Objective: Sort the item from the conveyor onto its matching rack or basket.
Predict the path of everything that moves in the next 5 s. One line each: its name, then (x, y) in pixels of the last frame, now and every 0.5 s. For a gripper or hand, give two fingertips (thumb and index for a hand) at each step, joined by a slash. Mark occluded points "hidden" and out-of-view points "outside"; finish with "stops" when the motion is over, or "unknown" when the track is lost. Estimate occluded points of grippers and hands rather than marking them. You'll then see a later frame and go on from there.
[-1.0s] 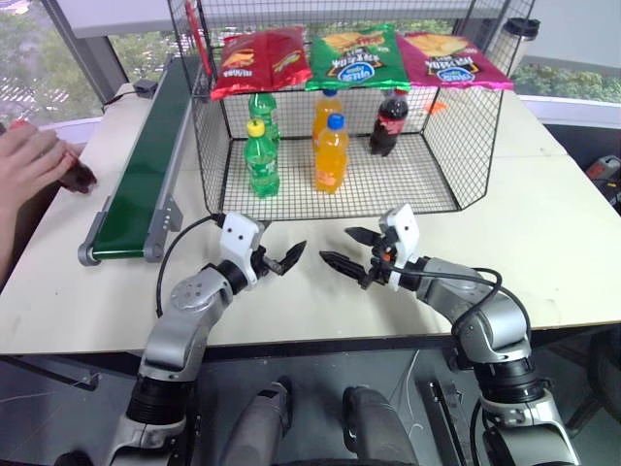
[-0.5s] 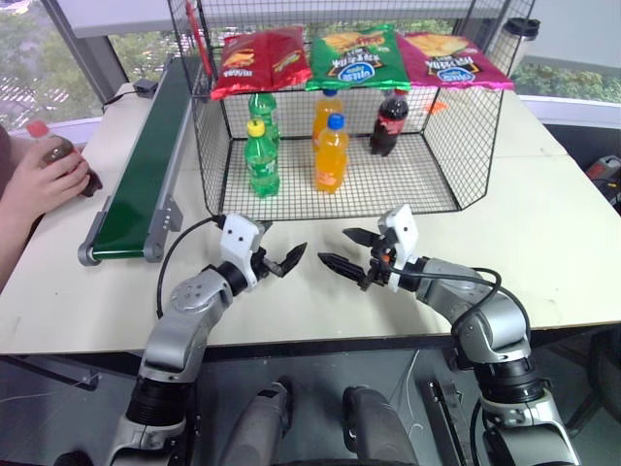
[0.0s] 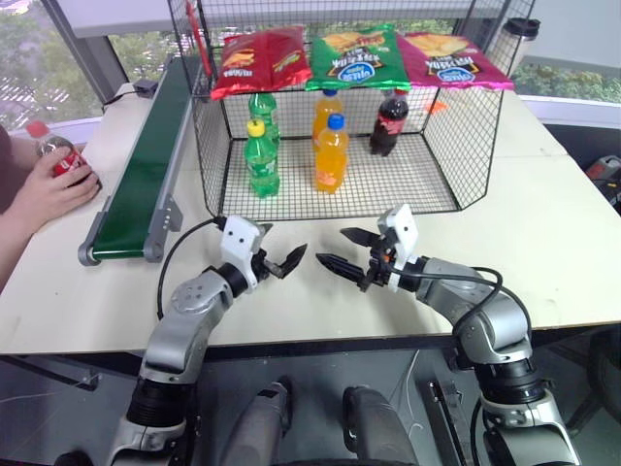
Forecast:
cola bottle with red cap: (66, 161) (64, 158) (145, 64) (159, 82) (147, 106) (132, 135) (114, 176) (100, 187) (199, 203) (266, 222) (301, 235)
left gripper: (273, 224)/(308, 244) (273, 226)/(308, 246) (272, 227)/(307, 247) (254, 225)/(290, 243) (172, 209)/(219, 218) (90, 210)/(143, 208) (94, 205)/(150, 204) (100, 199)/(148, 197) (209, 212)/(237, 229) (274, 228)/(295, 252) (306, 240)/(323, 265)
right gripper: (340, 231)/(315, 254) (339, 232)/(315, 256) (339, 231)/(315, 257) (335, 226)/(312, 253) (320, 207)/(299, 244) (306, 209)/(289, 250) (308, 212)/(290, 251) (313, 215)/(295, 254) (317, 212)/(298, 252) (317, 203)/(299, 238) (313, 202)/(300, 227)
human hand: (69, 149)/(90, 168) (82, 155)/(93, 167) (127, 55)/(154, 60) (130, 52)/(152, 73) outside outside outside outside outside outside outside

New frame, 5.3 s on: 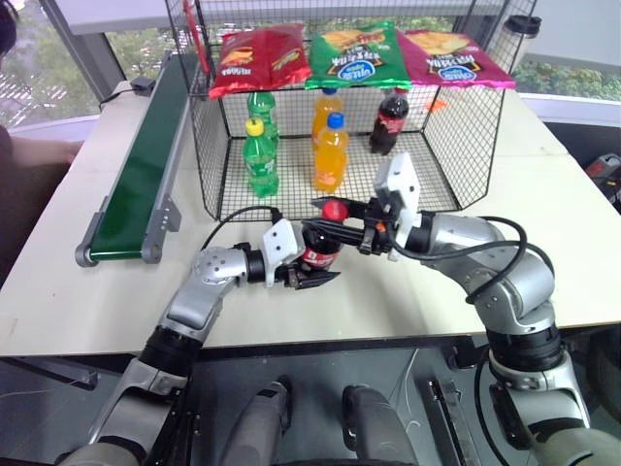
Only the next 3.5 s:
cola bottle with red cap: (321, 243) (329, 232) (356, 198) (390, 167) (400, 161) stops
left gripper: (326, 247)/(341, 273) (315, 234)/(334, 266) (289, 229)/(313, 262) (268, 223)/(301, 247) stops
right gripper: (310, 201)/(301, 221) (323, 190)/(311, 207) (356, 157)/(342, 169) (394, 126)/(378, 136) (404, 119)/(384, 128) (411, 115)/(387, 126) (388, 168)/(362, 183) (365, 221)/(338, 240)

